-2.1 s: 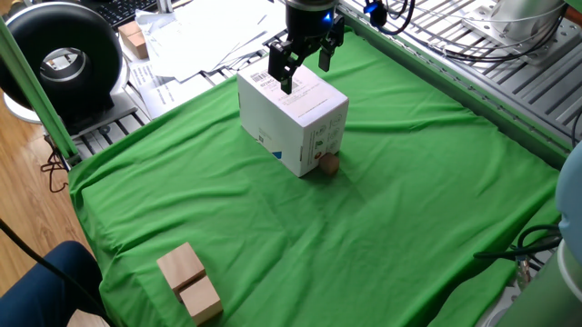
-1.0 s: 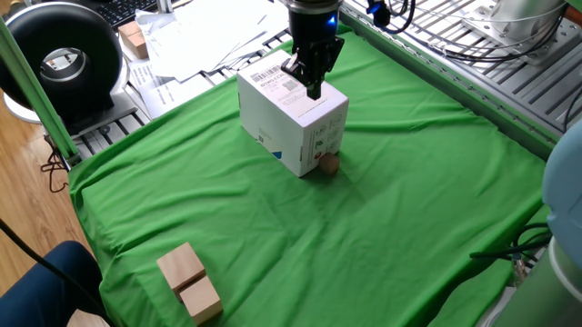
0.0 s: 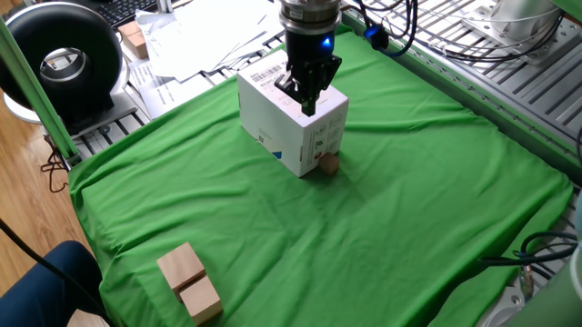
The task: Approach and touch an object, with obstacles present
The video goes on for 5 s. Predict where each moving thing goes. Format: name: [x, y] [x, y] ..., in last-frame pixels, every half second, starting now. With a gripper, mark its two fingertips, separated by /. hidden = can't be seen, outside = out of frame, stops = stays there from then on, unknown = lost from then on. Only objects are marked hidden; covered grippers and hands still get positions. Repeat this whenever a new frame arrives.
gripper: [309, 114]/[310, 113] [310, 115]/[310, 114] [308, 112]/[309, 111] [306, 109]/[307, 109] [309, 109]/[310, 109] [312, 112]/[313, 111] [306, 118]/[307, 117] [295, 137]/[296, 137] [291, 152]/[292, 151] [294, 166]/[295, 165] [296, 174]/[297, 174]

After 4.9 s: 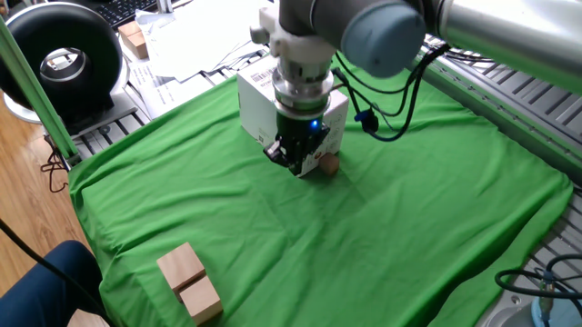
gripper: [295, 172]/[296, 171] [298, 179]/[299, 179] [300, 182]/[301, 182] [303, 183]/[304, 182] [305, 185]/[306, 184] [305, 184]/[306, 184] [305, 184]/[306, 184] [307, 184]/[308, 184] stops

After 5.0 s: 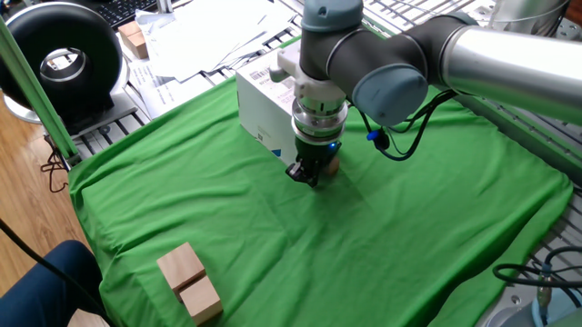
gripper: [311, 184]/[312, 184] [314, 184]/[314, 183] [316, 182]/[317, 182] [320, 181]/[321, 180] [326, 178]/[327, 177] [332, 175]/[332, 175] [337, 172]/[338, 171] [340, 169]/[341, 168] [345, 164]/[346, 163] [356, 150]/[357, 149] [366, 127]/[367, 126]

